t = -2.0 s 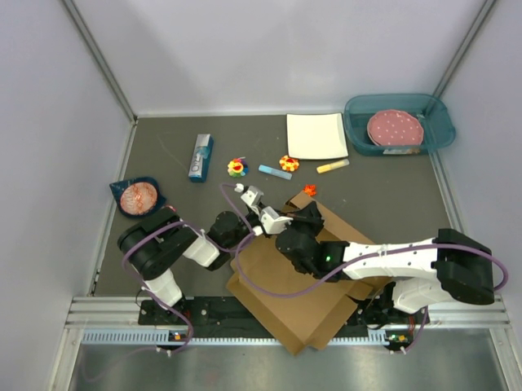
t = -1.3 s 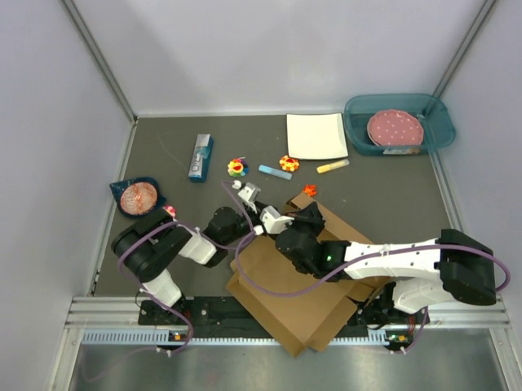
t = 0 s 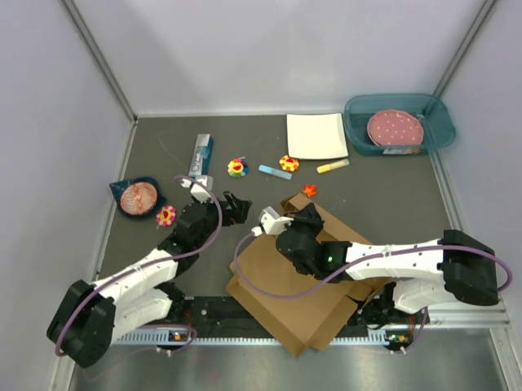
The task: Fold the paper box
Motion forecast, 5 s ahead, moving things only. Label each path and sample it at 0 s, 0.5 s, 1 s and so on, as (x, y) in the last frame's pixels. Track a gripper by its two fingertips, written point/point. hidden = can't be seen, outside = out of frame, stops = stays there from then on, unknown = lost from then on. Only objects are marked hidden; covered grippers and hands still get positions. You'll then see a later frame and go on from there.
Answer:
brown cardboard box: (305, 273) (305, 273) (306, 273) (306, 273) (306, 274) (306, 275) (306, 276) (305, 277) (304, 279) (300, 285) (301, 286)
robot's left gripper: (229, 202)/(250, 202) (251, 218)/(268, 225) (273, 208)/(287, 218) (275, 207)/(289, 220) (274, 206)/(288, 220) (285, 212)/(297, 226) (287, 215)/(289, 217) (279, 212)/(291, 223) (280, 215)/(292, 228) stops
robot's right gripper: (310, 204)/(310, 204) (309, 204)/(309, 204) (311, 204)/(311, 204) (311, 204)/(311, 204) (308, 205)/(308, 204) (309, 205)/(309, 205) (309, 205)/(310, 205) (309, 205)/(309, 205) (307, 206)/(307, 206) (299, 209)/(299, 209) (299, 211)/(300, 211)

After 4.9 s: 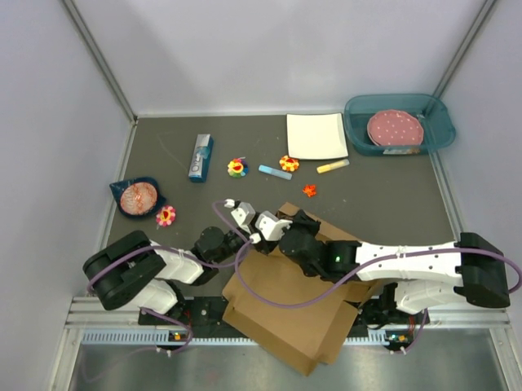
brown cardboard box: (301, 286) (303, 283) (301, 281) (299, 278) (298, 271) (298, 265) stops
robot's left gripper: (278, 216)/(288, 229) (282, 214)/(289, 222) (283, 208)/(287, 211) (284, 208)/(284, 208) (277, 203)/(277, 203) (269, 200)/(269, 200) (268, 200)/(269, 200) (258, 208)/(267, 212) (264, 211)/(264, 211) (256, 207)/(270, 212) (253, 202)/(268, 207)
robot's right gripper: (299, 211)/(299, 211) (303, 210)/(303, 210) (303, 207)/(303, 207) (297, 213)/(301, 206) (287, 214)/(305, 194) (304, 183)/(311, 179) (276, 192)/(278, 190) (273, 195)/(275, 193) (265, 189)/(268, 187) (257, 192)/(259, 191) (256, 191)/(259, 189)

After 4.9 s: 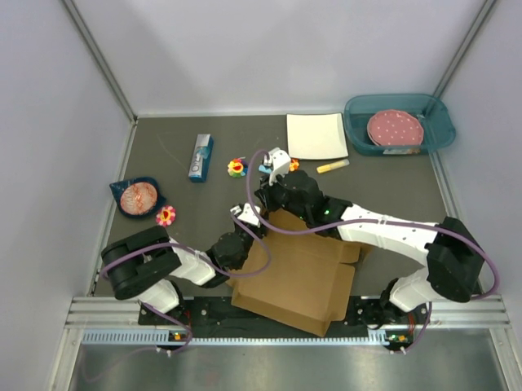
brown cardboard box: (299, 263) (299, 265) (299, 265) (299, 265) (301, 266) (300, 267) (303, 268) (303, 268) (303, 268) (301, 260) (298, 250)
robot's left gripper: (253, 202)/(269, 207) (252, 204)/(267, 209) (254, 207)/(268, 212) (257, 211)/(269, 216) (253, 205)/(267, 210) (267, 208)/(269, 209) (272, 206)/(272, 206) (264, 203)/(277, 208) (262, 209)/(276, 214) (271, 216)/(271, 216) (254, 208)/(254, 208)
robot's right gripper: (256, 191)/(259, 190) (259, 192)/(262, 190) (260, 193)/(263, 191) (254, 192)/(257, 190) (263, 196)/(267, 193) (267, 196)/(274, 192) (271, 197)/(279, 193) (272, 196)/(279, 192) (272, 195)/(279, 191) (272, 195)/(281, 190) (313, 178)/(335, 174)

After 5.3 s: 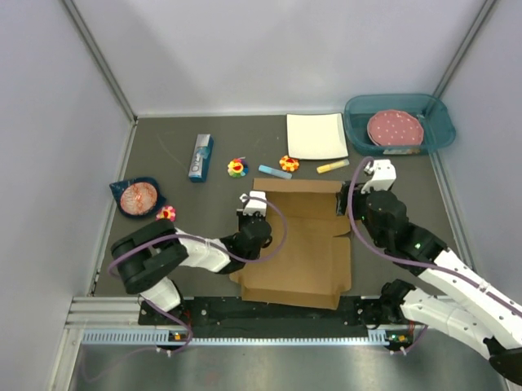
robot's right gripper: (339, 192)/(362, 190) (350, 205)/(372, 208) (344, 229)/(360, 231) (336, 223)/(352, 225) (335, 219)/(339, 220) (320, 226)/(328, 224) (318, 204)/(339, 200) (349, 179)/(367, 184) (340, 179)/(359, 180) (339, 182)/(345, 182) (322, 182)/(334, 184)

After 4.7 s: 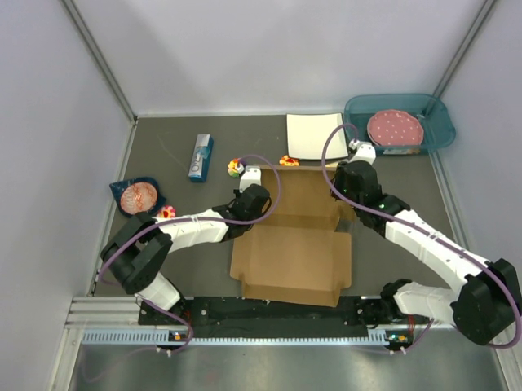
robot's right gripper: (332, 181)/(337, 181) (334, 178)/(354, 181) (347, 202)/(368, 205) (352, 204)/(359, 205) (354, 204)/(354, 204) (340, 208)/(340, 208) (325, 207)/(328, 207) (329, 209)/(347, 208) (348, 195)/(367, 197) (334, 202)/(353, 203) (326, 195)/(344, 195)

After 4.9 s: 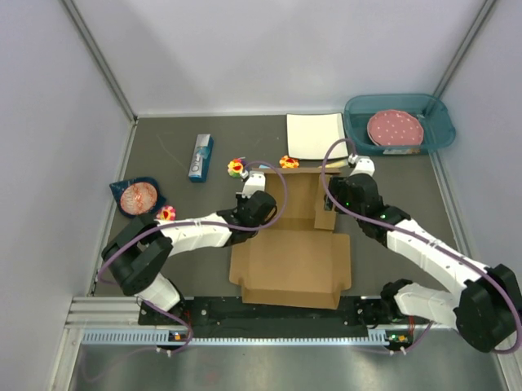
brown cardboard box: (292, 239) (292, 240) (293, 242) (294, 242) (294, 242) (294, 241) (295, 232) (299, 222) (299, 221) (301, 226) (302, 228)
robot's left gripper: (252, 207)/(252, 207) (252, 207)/(252, 207) (253, 208)/(253, 208) (254, 208)/(254, 208) (253, 208)/(253, 208) (253, 208)/(253, 208) (251, 196)/(251, 196) (252, 195)/(252, 195) (251, 196)/(251, 196) (260, 194)/(260, 194) (261, 195)/(262, 195)
robot's right gripper: (327, 196)/(347, 197) (338, 195)/(338, 195) (338, 199)/(338, 199) (334, 205)/(345, 205) (338, 211)/(338, 211) (337, 212)/(337, 212) (337, 196)/(337, 196) (329, 197)/(337, 198) (338, 196)/(358, 198) (347, 170)/(367, 178) (334, 173)/(349, 178)

